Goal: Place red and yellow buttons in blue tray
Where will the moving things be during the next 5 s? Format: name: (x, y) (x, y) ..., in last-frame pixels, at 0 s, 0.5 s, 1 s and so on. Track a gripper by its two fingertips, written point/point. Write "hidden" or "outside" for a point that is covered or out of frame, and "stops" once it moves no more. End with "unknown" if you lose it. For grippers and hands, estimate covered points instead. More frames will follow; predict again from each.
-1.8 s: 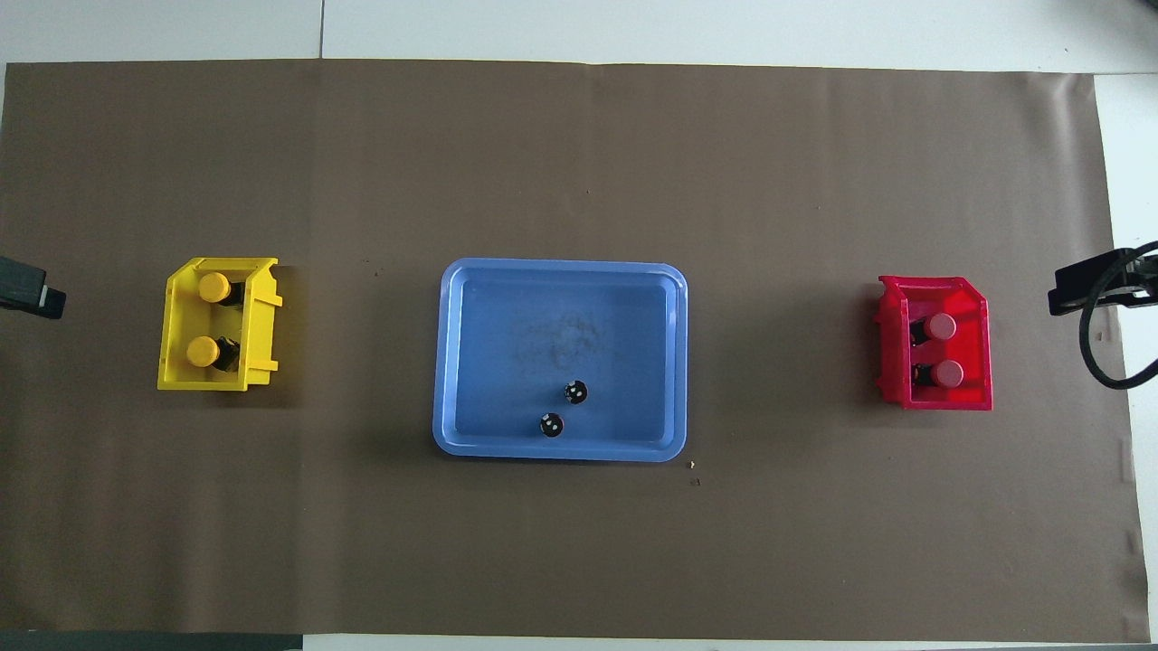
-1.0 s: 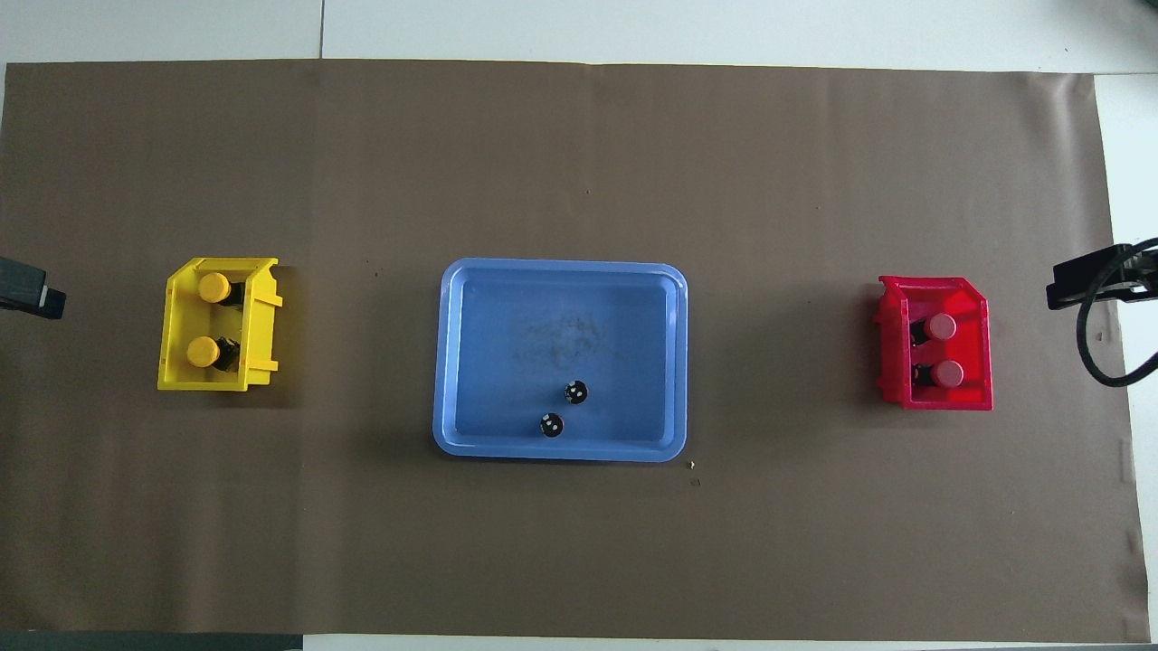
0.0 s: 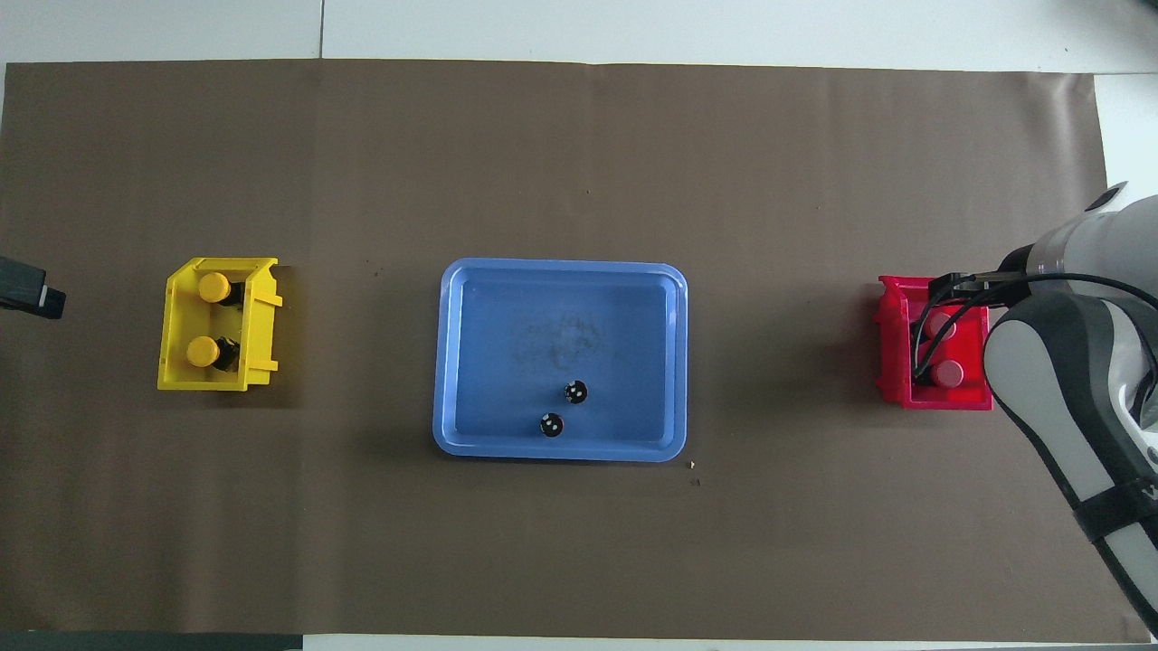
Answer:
red push button: (934, 329) (934, 329) (934, 329) (934, 329) (933, 326) (918, 284) (836, 262) (657, 280) hidden hidden (583, 318)
robot's left gripper: (49, 305)/outside (49, 305)/outside (43, 288)/outside (31, 286)/outside (18, 275)/outside (23, 265)/outside (95, 252)/outside (202, 282)/(130, 283) (219, 286)/(163, 289) (230, 286)/(180, 290) (234, 289)/(185, 292)
robot's right gripper: (990, 298)/(935, 297) (965, 307)/(919, 308) (965, 313)/(921, 315) (960, 318)/(917, 320) (949, 321)/(920, 323) (994, 293)/(961, 296) (823, 241)/(788, 239) (663, 279)/(632, 274) (609, 311)/(580, 305) (604, 318)/(571, 311) (727, 267)/(654, 260)

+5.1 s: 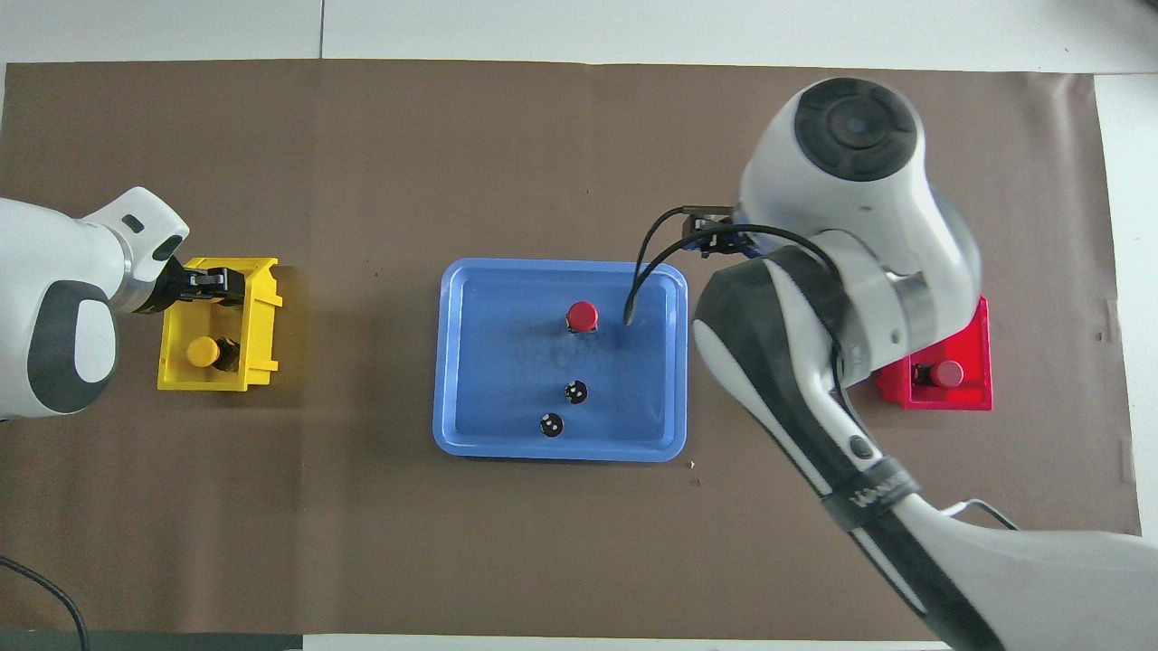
red push button: (939, 374) (939, 374) (939, 374) (939, 374) (939, 374) (939, 374) (939, 374) (936, 335) (934, 309) hidden hidden
yellow push button: (221, 289) (226, 290) (337, 301) (431, 311) hidden hidden (527, 325) stops
robot's left gripper: (234, 288)/(185, 292) (227, 290)/(198, 292) (225, 252)/(191, 255) (459, 311)/(428, 318) (518, 326)/(490, 333) (536, 324)/(508, 331) (541, 312)/(488, 326) (370, 264)/(285, 275) (131, 280)/(44, 280) (200, 348)/(137, 347) (210, 348)/(153, 347)
robot's right gripper: (784, 256)/(709, 249) (991, 317)/(927, 322) (984, 337)/(929, 344) (966, 348)/(918, 354) (967, 357)/(921, 364) (963, 365)/(917, 372) (956, 374)/(917, 381) (957, 363)/(932, 368) (863, 272)/(833, 274) (674, 293)/(648, 290) (658, 318)/(633, 315)

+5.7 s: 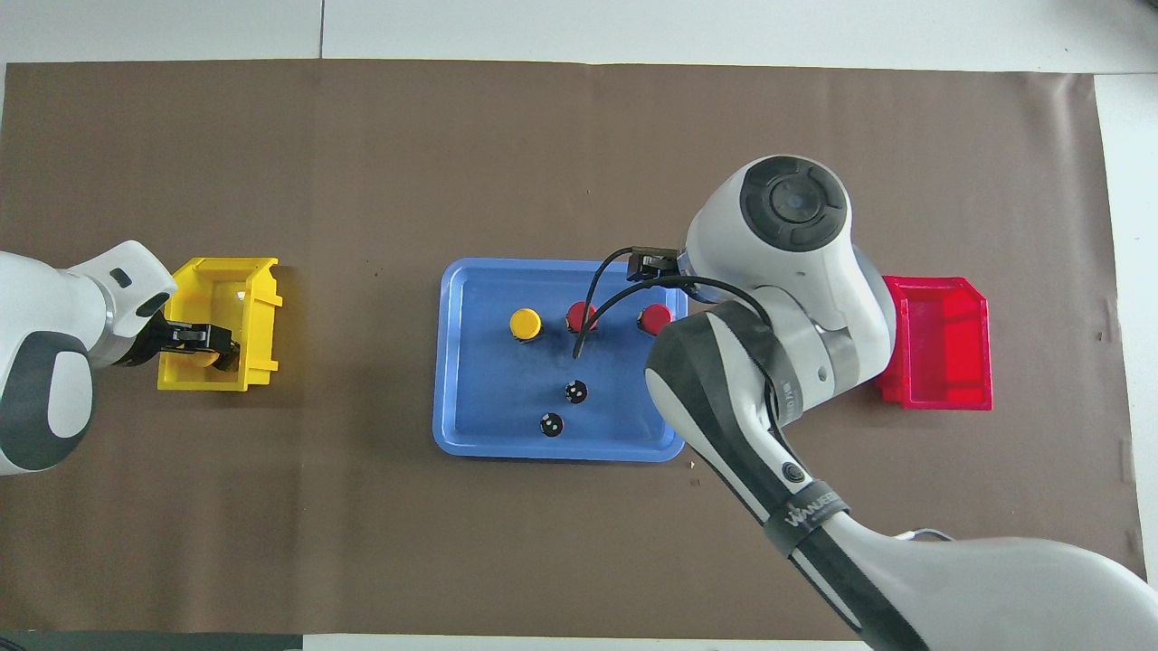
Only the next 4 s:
yellow push button: (212, 353) (212, 353) (206, 347) (207, 320) (342, 293) (436, 313) (466, 325) stops
robot's left gripper: (219, 342)/(164, 342) (223, 348)/(168, 347) (215, 348)/(185, 349) (170, 310)/(136, 312) (371, 282)/(338, 291) (454, 304)/(424, 313) (471, 315)/(442, 323) (479, 313)/(430, 328) (421, 295)/(346, 305)
robot's right gripper: (725, 290)/(654, 279) (978, 266)/(890, 255) outside/(1113, 278) outside/(1135, 301) outside/(1125, 305) stops

